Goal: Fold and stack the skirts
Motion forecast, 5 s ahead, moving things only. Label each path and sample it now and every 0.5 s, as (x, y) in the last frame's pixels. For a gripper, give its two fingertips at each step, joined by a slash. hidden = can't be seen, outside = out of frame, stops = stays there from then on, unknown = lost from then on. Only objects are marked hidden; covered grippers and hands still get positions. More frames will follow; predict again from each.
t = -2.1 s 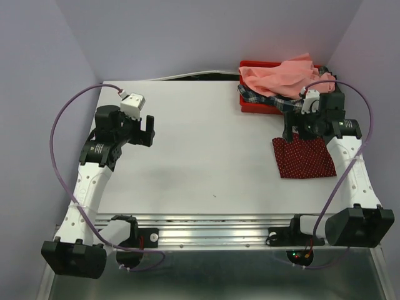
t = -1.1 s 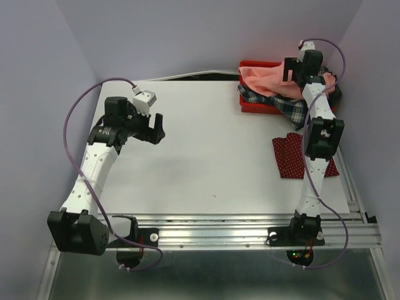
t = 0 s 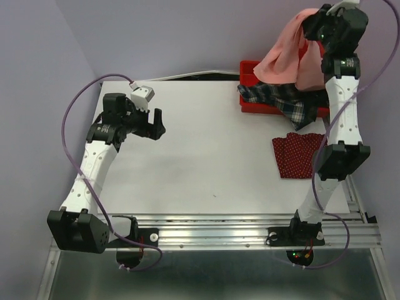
pink pleated skirt: (292, 58) (241, 89) (209, 129) (209, 136) (209, 136) (209, 136) (209, 135) (207, 138) (198, 139) (187, 138) (189, 139)
robot's left gripper: (146, 123)/(165, 129) (134, 107)/(155, 115) (140, 125)/(157, 138) (150, 144)/(162, 157) (155, 149)/(165, 163) (149, 142)/(161, 151) (146, 139)/(159, 147) (144, 137)/(157, 145) (137, 136)/(152, 147) (137, 136)/(150, 151) (136, 120)/(147, 136)
robot's right gripper: (303, 18)/(303, 18) (254, 15)/(254, 15) (234, 133)/(249, 137) (230, 134)/(242, 123) (236, 163)/(242, 149) (219, 167)/(213, 152) (214, 169)/(205, 160) (200, 151)/(200, 151) (185, 82)/(185, 82) stops

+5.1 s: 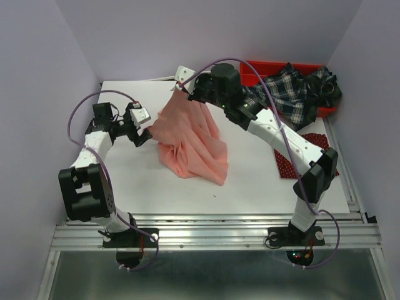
pink pleated skirt: (189, 139) (182, 124) (186, 114) (189, 116) (180, 121) (182, 89) (182, 130) (181, 156) (181, 156) (183, 151) (185, 146)
robot's left gripper: (144, 119)/(153, 135) (149, 121)/(149, 121) (125, 64)/(125, 64) (131, 108)/(131, 108) (136, 90)/(136, 90) (133, 59)/(133, 59) (138, 152)/(147, 167) (128, 144)/(139, 161) (135, 158)/(144, 163) (134, 157)/(137, 158) (154, 109)/(167, 115)
robot's right gripper: (187, 83)/(187, 83) (197, 78)/(197, 78) (223, 57)/(223, 57) (227, 84)/(227, 84) (214, 74)/(214, 74) (213, 49)/(213, 49) (226, 153)/(229, 137) (229, 144)/(236, 123) (228, 159)/(233, 150) (225, 184)/(226, 175) (214, 159)/(219, 148)

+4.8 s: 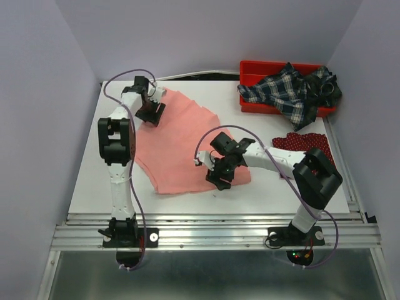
pink pleated skirt: (184, 146) (185, 145) (186, 145) (187, 145) (187, 145) (187, 145) (186, 145) (183, 146) (176, 150) (179, 150) (187, 155)
robot's left gripper: (147, 121)/(158, 126) (143, 121)/(151, 124) (140, 154)/(147, 152) (146, 157)/(150, 155) (144, 156)/(149, 155) (143, 156)/(148, 154) (145, 153)/(148, 151) (144, 154)/(144, 154) (135, 163)/(135, 163) (133, 161)/(134, 161) (152, 153)/(153, 154)
robot's right gripper: (219, 190)/(221, 178) (222, 145)/(229, 137) (221, 151)/(228, 144) (221, 148)/(228, 140) (222, 149)/(230, 142) (222, 150)/(230, 143) (223, 152)/(231, 144) (223, 152)/(231, 143) (222, 152)/(229, 143) (211, 160)/(216, 153) (224, 185)/(225, 181)

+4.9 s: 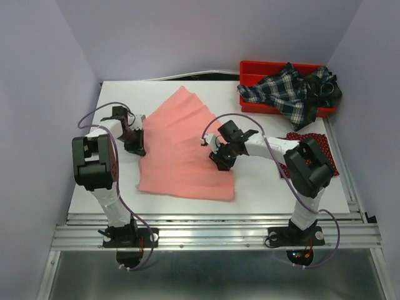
pink pleated skirt: (185, 151) (192, 165) (195, 172) (195, 172) (195, 172) (200, 159) (198, 143) (194, 146) (194, 155) (194, 156) (190, 152)
robot's left gripper: (145, 155)/(146, 155) (153, 159)/(161, 161) (149, 115)/(160, 122) (153, 119)/(163, 126) (162, 130)/(165, 133) (164, 127)/(165, 128) (157, 101)/(159, 102) (154, 131)/(155, 133) (157, 165)/(159, 170) (148, 148)/(155, 163) (147, 154)/(153, 164)
robot's right gripper: (220, 172)/(222, 169) (230, 207)/(230, 196) (224, 119)/(232, 106) (215, 118)/(222, 103) (218, 122)/(219, 117) (217, 105)/(217, 105) (219, 76)/(219, 76) (222, 120)/(222, 120) (228, 168)/(228, 168) (227, 183)/(231, 167) (220, 181)/(222, 172)

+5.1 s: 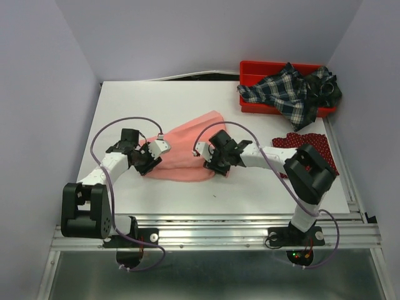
pink pleated skirt: (189, 151) (170, 138) (169, 139) stops
robot's left gripper: (147, 163)/(152, 170) (157, 174)/(160, 184) (158, 152)/(165, 159) (158, 161)/(164, 166) (175, 165)/(176, 166) (174, 162)/(179, 165) (174, 163)/(178, 166) (177, 166)/(177, 166) (174, 161)/(183, 166) (175, 165)/(179, 168) (180, 163)/(180, 163)
robot's right gripper: (218, 170)/(220, 163) (217, 134)/(226, 120) (207, 148)/(219, 144) (197, 144)/(200, 144) (198, 129)/(205, 129) (199, 161)/(205, 163) (184, 166)/(188, 168) (184, 166)/(184, 166) stops

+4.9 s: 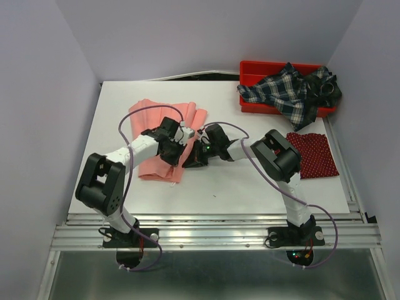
pink pleated skirt: (166, 137) (166, 139) (168, 139) (169, 141) (170, 142) (170, 142) (170, 142) (172, 142) stops
robot's left gripper: (178, 165)/(178, 165) (183, 169)/(183, 169) (184, 171)/(184, 171) (183, 175)/(183, 175) (182, 175)/(182, 175) (182, 175)/(182, 175) (182, 175)/(182, 175) (182, 175)/(182, 175) (181, 174)/(183, 176) (179, 149)/(188, 161) (151, 158)/(157, 159)
robot's right gripper: (184, 166)/(184, 166) (184, 166)/(184, 166) (208, 154)/(211, 155) (201, 108)/(209, 110) (196, 114)/(205, 117) (192, 109)/(199, 112) (194, 114)/(194, 114) (208, 104)/(208, 104) (216, 123)/(218, 124) (202, 99)/(212, 100) (178, 140)/(186, 138)

